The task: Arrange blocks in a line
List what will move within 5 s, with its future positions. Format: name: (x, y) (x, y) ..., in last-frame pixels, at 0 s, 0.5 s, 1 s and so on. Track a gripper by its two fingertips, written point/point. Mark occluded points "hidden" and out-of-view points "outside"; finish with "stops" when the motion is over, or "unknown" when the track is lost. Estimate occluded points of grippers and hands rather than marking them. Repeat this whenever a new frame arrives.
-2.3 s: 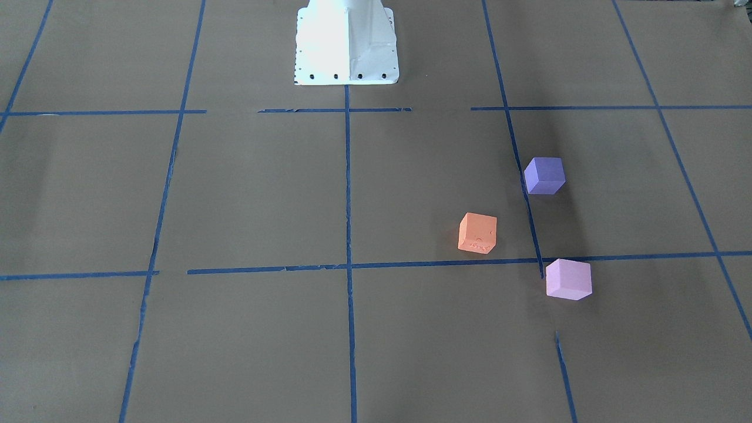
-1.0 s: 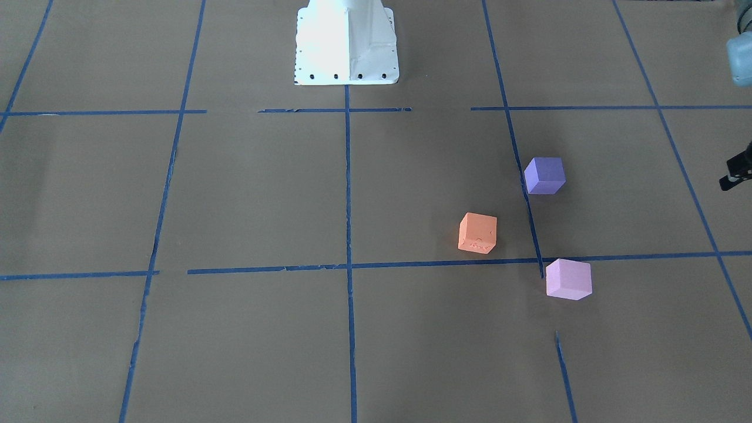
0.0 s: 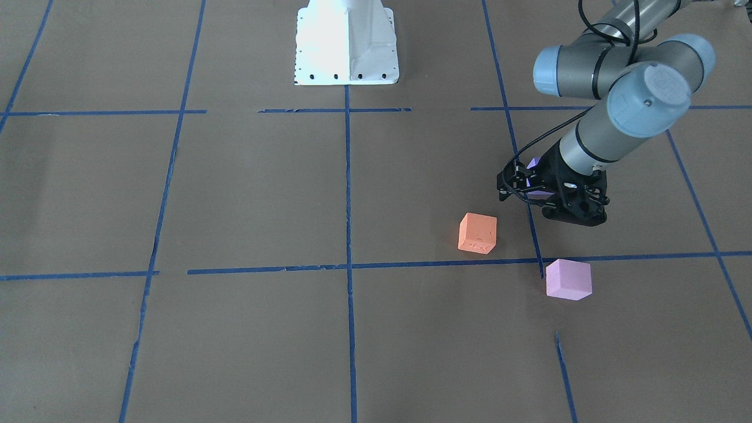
orange block: (477, 233) (477, 233) (477, 233) (477, 233) (477, 233) (477, 233) (479, 232) (508, 223) (538, 215) (567, 206) (569, 208)
robot's left gripper: (545, 205)/(502, 196) (517, 208)/(476, 202) (507, 220)/(466, 213) (508, 229)/(467, 223) (499, 227)/(459, 221) (492, 230)/(453, 225) (494, 235)/(455, 229) (488, 236)/(461, 233) (515, 233)/(488, 229) (575, 204)/(546, 201) (607, 195)/(580, 194)

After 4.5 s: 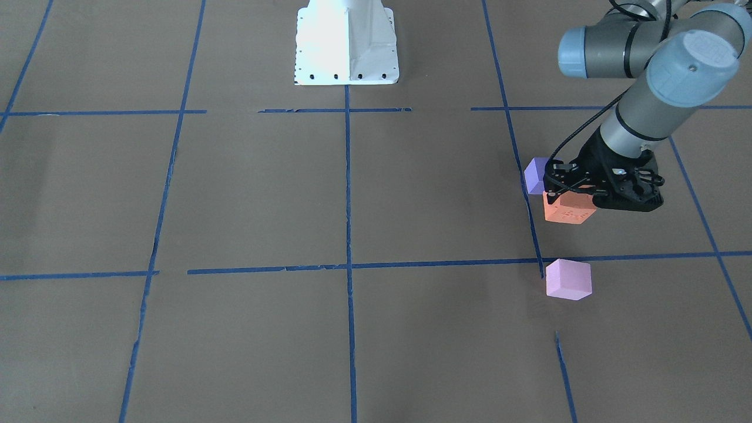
orange block: (569, 206) (569, 208) (570, 210) (568, 212) (564, 214) (560, 216) stops
robot's left gripper: (577, 203)/(548, 201) (607, 195)/(580, 194) (595, 211)/(571, 212) (565, 209)/(542, 209) (564, 213)/(541, 212) (565, 216)/(542, 215) (567, 216)/(540, 215) (572, 216)/(535, 213) (596, 222)/(557, 218) (663, 218)/(617, 213) outside/(739, 210)

